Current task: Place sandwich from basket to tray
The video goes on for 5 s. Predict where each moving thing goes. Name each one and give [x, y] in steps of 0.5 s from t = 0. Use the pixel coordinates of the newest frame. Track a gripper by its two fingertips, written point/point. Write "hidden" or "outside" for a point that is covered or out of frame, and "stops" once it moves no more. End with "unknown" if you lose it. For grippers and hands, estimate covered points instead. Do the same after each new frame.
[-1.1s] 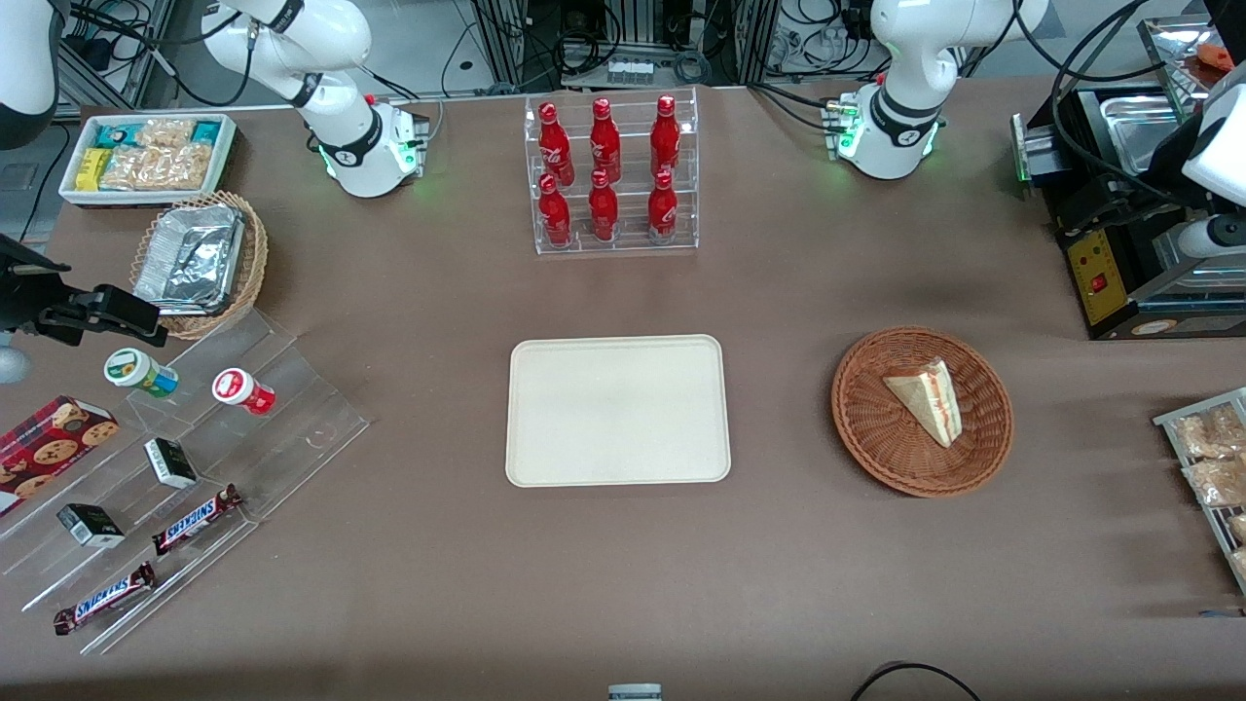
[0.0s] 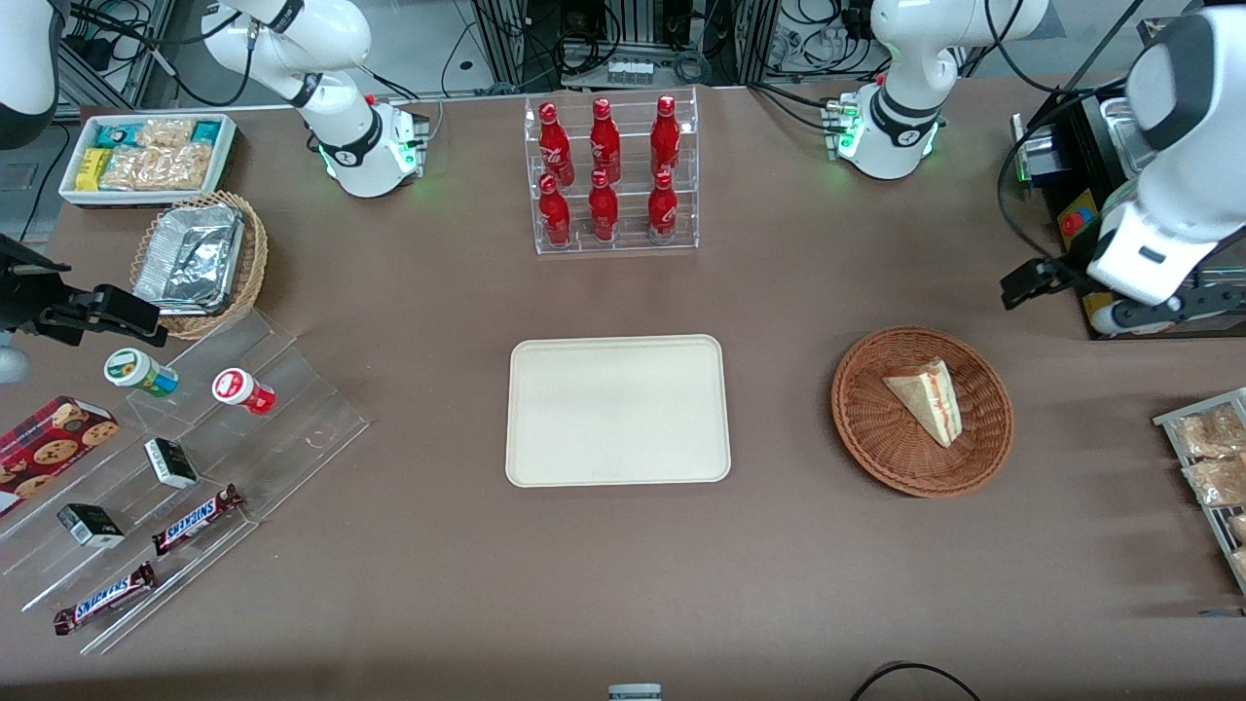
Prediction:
triangular sandwich: [929, 399] [929, 399] [929, 399] [929, 399] [929, 399] [931, 405] [908, 414] [862, 420] [763, 419] [697, 422] [677, 418]
gripper: [1009, 304]/[1076, 290] [978, 338]/[1032, 315] [947, 367]/[994, 340] [918, 387]/[963, 361] [908, 388]/[950, 363] [920, 384]/[934, 376] [926, 391]/[934, 388] [863, 391]/[872, 389] [762, 380]/[771, 380] [698, 390]/[707, 390] [672, 394]/[680, 395]

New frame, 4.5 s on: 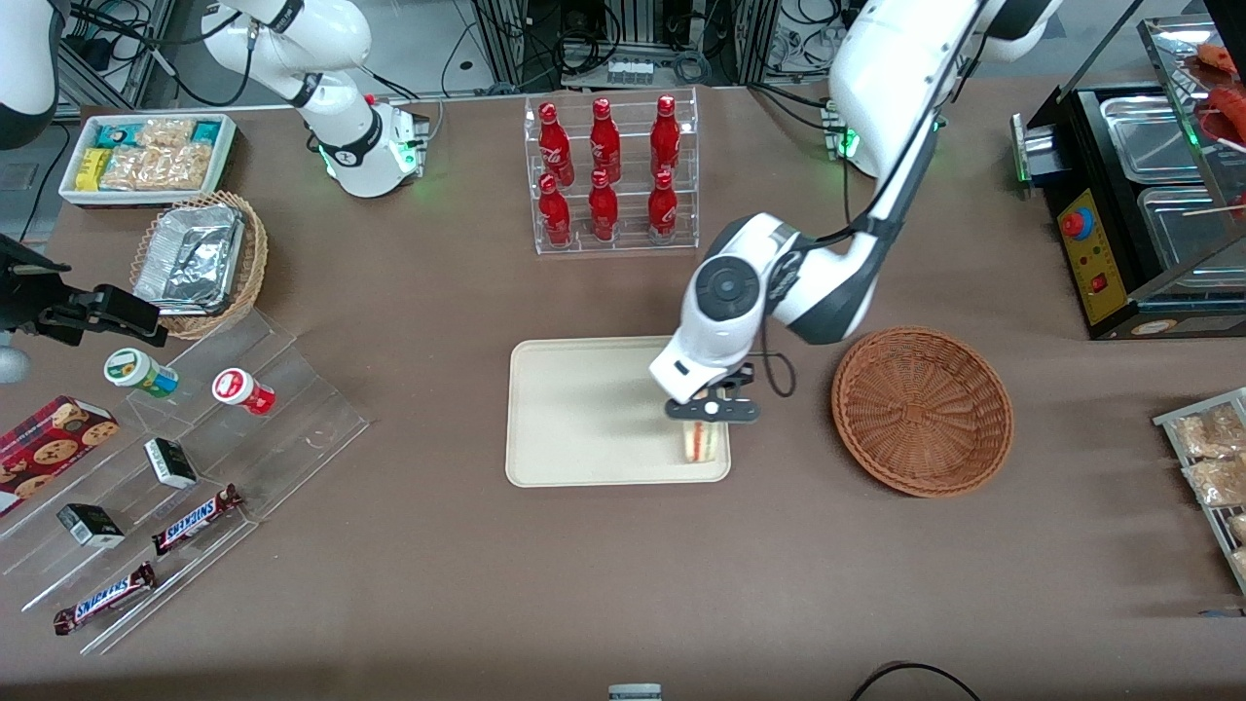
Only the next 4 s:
triangular sandwich: [699, 423] [679, 418] [662, 415] stops
gripper: [703, 390]/[711, 390] [673, 394]/[681, 395] [661, 390]/[669, 390] [646, 390]/[682, 390] [632, 401]/[686, 401] [712, 447]/[771, 440] [829, 443]/[893, 437] [936, 372]/[1006, 364] [977, 297]/[1051, 286]

